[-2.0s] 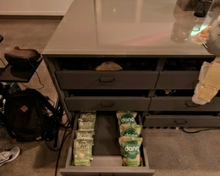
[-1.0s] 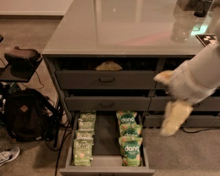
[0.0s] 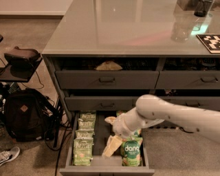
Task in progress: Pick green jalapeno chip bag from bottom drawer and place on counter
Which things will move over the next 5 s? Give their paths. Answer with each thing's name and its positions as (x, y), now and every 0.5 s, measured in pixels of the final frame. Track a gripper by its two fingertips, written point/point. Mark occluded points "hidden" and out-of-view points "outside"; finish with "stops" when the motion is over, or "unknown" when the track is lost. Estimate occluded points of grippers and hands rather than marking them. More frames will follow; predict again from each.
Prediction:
robot gripper: (104, 156)/(106, 120) (94, 161)/(98, 128) (88, 160)/(95, 132) (86, 159)/(94, 133) (85, 158)/(95, 135) (85, 157)/(96, 139) (85, 156)/(97, 143) (83, 157)/(96, 144) (81, 157)/(94, 143) (79, 159)/(93, 142) (78, 161)/(93, 142)

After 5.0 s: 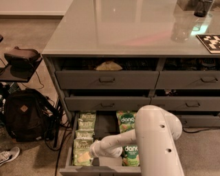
green jalapeno chip bag: (83, 152) (83, 152) (83, 152) (83, 152) (83, 152) (82, 152) (81, 153) (81, 154) (81, 153) (83, 151) (92, 144)
robot gripper: (78, 161)/(93, 142) (73, 163)/(90, 142) (70, 162)/(89, 142) (69, 162)/(87, 142) (69, 162)/(87, 143) (72, 158)/(83, 147) (76, 155)/(79, 151) (76, 154)/(79, 152) (78, 153)/(80, 150) (80, 151)/(82, 148) (91, 145)/(93, 140)

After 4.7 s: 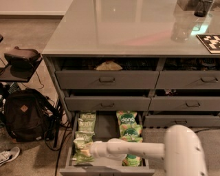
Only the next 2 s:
green jalapeno chip bag: (83, 151) (97, 141) (111, 132) (118, 124) (124, 117)
robot gripper: (81, 151)/(83, 147) (96, 141)/(98, 137) (111, 132)/(113, 127) (118, 124)/(120, 119) (124, 117)/(127, 111)

